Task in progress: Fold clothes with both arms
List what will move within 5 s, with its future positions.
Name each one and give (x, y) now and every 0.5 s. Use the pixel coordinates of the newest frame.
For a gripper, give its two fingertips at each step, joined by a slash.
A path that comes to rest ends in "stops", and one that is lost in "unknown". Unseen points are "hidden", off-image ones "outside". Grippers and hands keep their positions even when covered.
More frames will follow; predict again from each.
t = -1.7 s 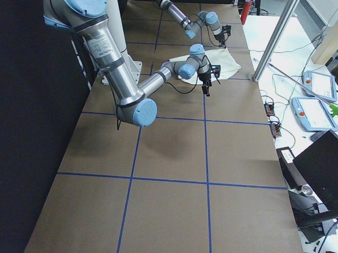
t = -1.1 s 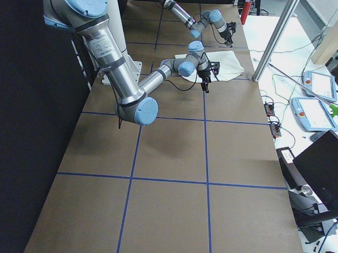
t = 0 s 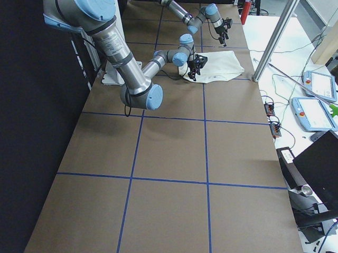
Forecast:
cream shirt: (210, 66) (210, 66) (210, 66) (212, 67) (208, 70) (202, 74) (199, 76) stops
robot's right gripper: (199, 75)/(195, 81) (193, 77)/(190, 82) (191, 78)/(188, 82) (191, 80)/(191, 80) (187, 84)/(187, 84) (174, 87)/(174, 88) (173, 82)/(171, 88) (167, 78)/(168, 86) stops

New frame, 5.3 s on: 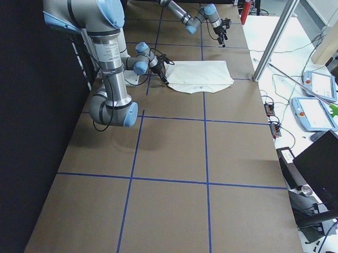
robot's left gripper: (227, 41)/(224, 47) (227, 41)/(224, 47) (227, 41)/(224, 47) (227, 41)/(224, 47) (227, 41)/(224, 48) (226, 41)/(224, 48) (226, 42)/(223, 49) (223, 44)/(221, 50) (204, 49)/(203, 52) (178, 53)/(179, 54) (169, 59)/(171, 60)
robot's right gripper: (166, 79)/(168, 84) (166, 77)/(168, 82) (166, 78)/(168, 81) (168, 79)/(168, 79) (169, 81)/(169, 81) (166, 86)/(166, 86) (166, 84)/(167, 87) (170, 70)/(169, 80) (174, 68)/(169, 79) (179, 69)/(173, 80) (180, 69)/(174, 80)

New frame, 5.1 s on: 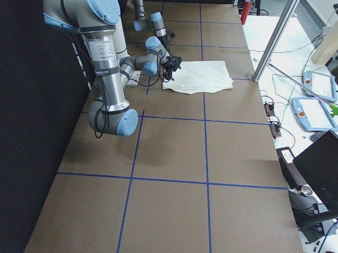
robot's right gripper: (180, 69)/(174, 80) (180, 70)/(174, 80) (180, 70)/(174, 80) (180, 71)/(174, 81) (179, 77)/(174, 85) (180, 82)/(173, 90) (179, 84)/(173, 91) (177, 85)/(171, 92) (176, 86)/(171, 91) (175, 87)/(172, 89) (174, 84)/(174, 84)

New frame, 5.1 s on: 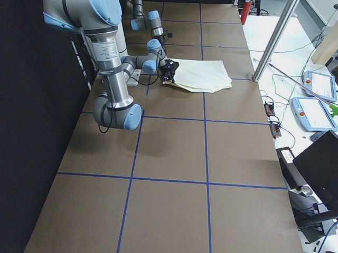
cream shirt: (198, 75) (192, 73) (187, 71) (183, 70) (185, 70) (186, 70) (188, 71) stops
robot's left gripper: (166, 61)/(166, 61) (158, 43)/(158, 43) (164, 39)/(164, 39) (183, 41)/(183, 41) (192, 49)/(192, 49) (194, 51)/(194, 51) (197, 43)/(197, 48) (198, 42)/(197, 47) (197, 42)/(197, 47) (197, 42)/(196, 47) (193, 47)/(190, 51)
robot's right gripper: (174, 82)/(173, 82) (165, 71)/(164, 71) (166, 70)/(166, 71) (181, 71)/(181, 72) (194, 76)/(194, 77) (198, 77)/(196, 80) (196, 63)/(192, 73) (191, 68)/(188, 77) (197, 77)/(195, 84) (210, 77)/(208, 85) (219, 69)/(217, 77)

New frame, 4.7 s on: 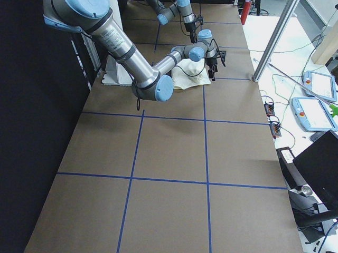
cream shirt: (190, 73) (190, 73) (190, 73) (190, 73) (190, 73) (189, 72) (186, 69) (184, 67) (182, 67) stops
robot's left gripper: (197, 43)/(195, 48) (190, 51)/(187, 54) (186, 57)/(183, 58) (184, 58)/(182, 59) (181, 59)/(179, 60) (176, 58)/(175, 58) (174, 52)/(174, 52) (169, 52)/(169, 52) (167, 55)/(167, 55) (164, 57)/(164, 57) (170, 53)/(164, 52)

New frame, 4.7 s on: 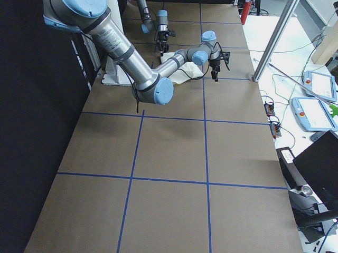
robot's left gripper: (165, 57)/(163, 57) (174, 49)/(168, 48) (175, 49)/(171, 48) (167, 56)/(165, 55) (164, 58)/(162, 57) (163, 57)/(162, 56) (169, 48)/(167, 49) (191, 29)/(187, 33) (208, 1)/(202, 7) outside outside
robot's right gripper: (219, 72)/(217, 81) (218, 70)/(216, 80) (219, 71)/(217, 81) (219, 71)/(217, 81) (219, 71)/(217, 81) (219, 71)/(217, 81) (222, 74)/(221, 83) (223, 89)/(226, 99) (216, 127)/(224, 142) (188, 166)/(192, 186) (174, 174)/(175, 194)

